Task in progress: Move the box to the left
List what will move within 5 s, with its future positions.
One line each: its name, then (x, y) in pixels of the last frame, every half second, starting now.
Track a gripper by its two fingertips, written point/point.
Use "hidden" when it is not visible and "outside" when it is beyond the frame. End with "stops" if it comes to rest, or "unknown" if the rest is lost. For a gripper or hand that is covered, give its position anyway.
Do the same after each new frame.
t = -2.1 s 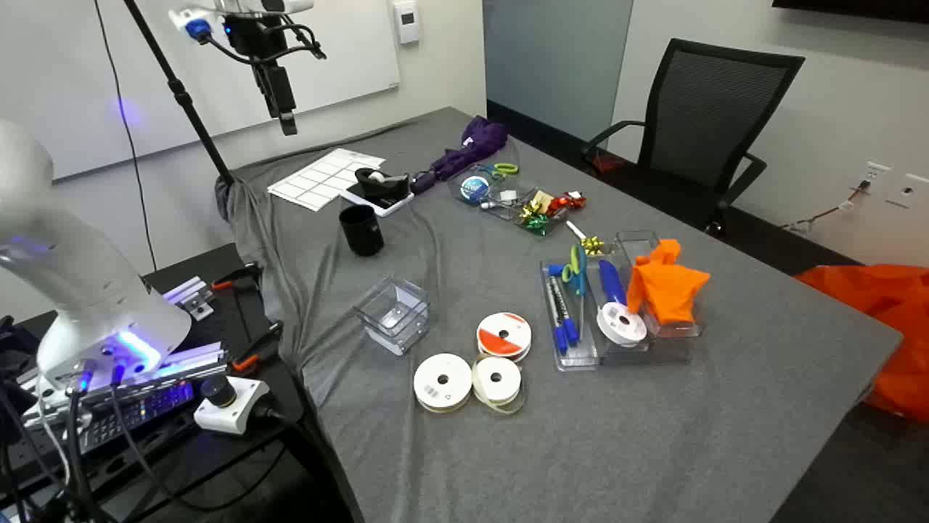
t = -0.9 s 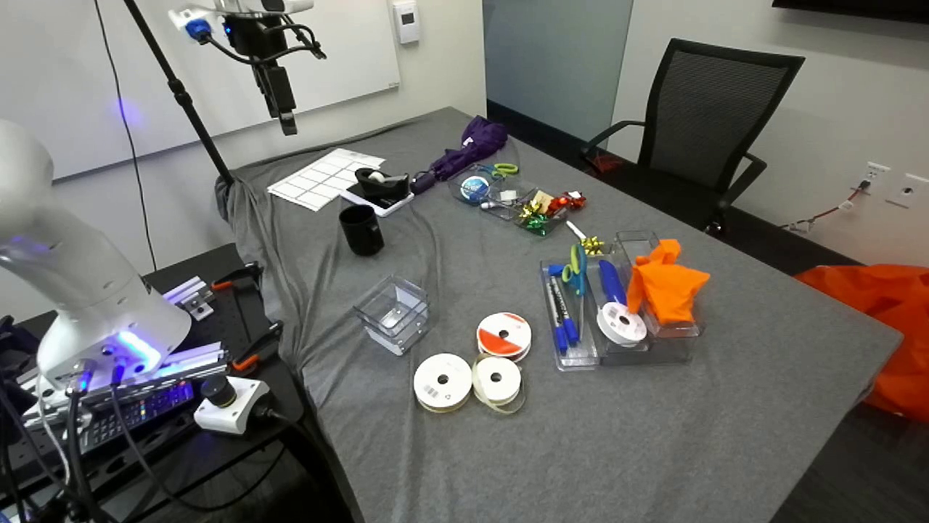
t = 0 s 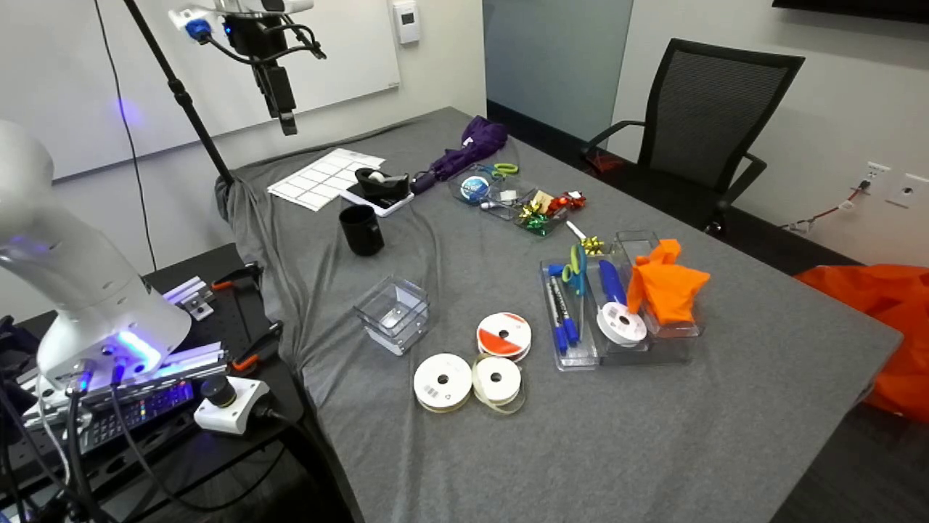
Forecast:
gripper: (293, 131)/(279, 116) (293, 131)/(279, 116) (293, 131)/(279, 116) (293, 131)/(279, 116) (293, 131)/(279, 116) (293, 131)/(279, 116) (293, 131)/(279, 116) (293, 131)/(279, 116) (306, 132)/(294, 115) (328, 181)/(322, 156) (354, 225)/(335, 200)

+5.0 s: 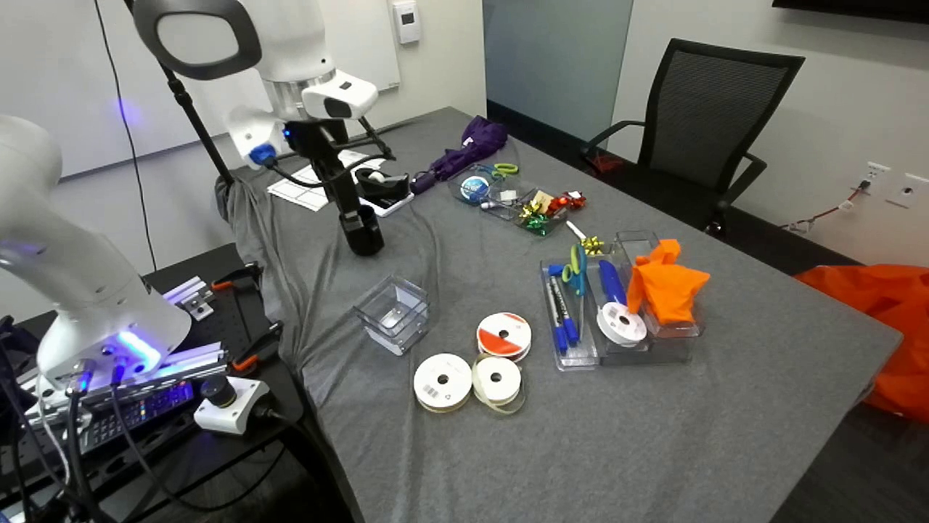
clear plastic box: (393, 315) (393, 315) (393, 315) (393, 315) (393, 315) (394, 316) (395, 299) (397, 246) (418, 196) (448, 194) (478, 212)
gripper: (354, 225)/(335, 200) (381, 248)/(351, 225) (383, 252)/(353, 229) (384, 279)/(353, 255) (392, 308)/(359, 286) (393, 307)/(375, 295) (392, 300)/(389, 298) (392, 238)/(390, 237) (420, 179)/(419, 178) (457, 188)/(457, 186) (493, 203)/(493, 201)

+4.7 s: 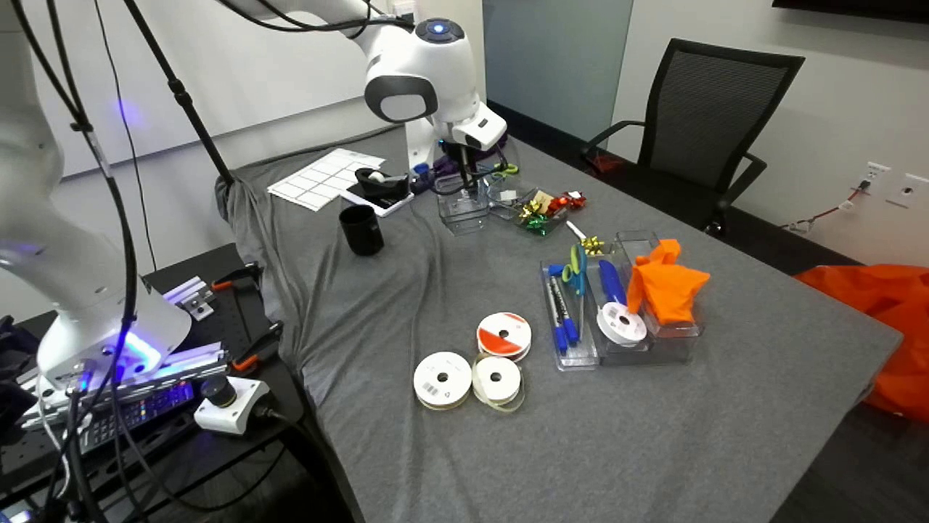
clear plastic box: (463, 203) (488, 217) (496, 218) (498, 218) (491, 218) (492, 225) (494, 233) (496, 240) (499, 241) stops
gripper: (474, 194)/(474, 193) (504, 211)/(504, 209) (515, 213)/(515, 212) (516, 215)/(516, 213) (510, 213)/(510, 212) (512, 210)/(512, 208) (511, 224)/(511, 223) (512, 241)/(513, 240) (515, 243)/(518, 234) (518, 235)/(523, 215) (518, 222)/(523, 201)

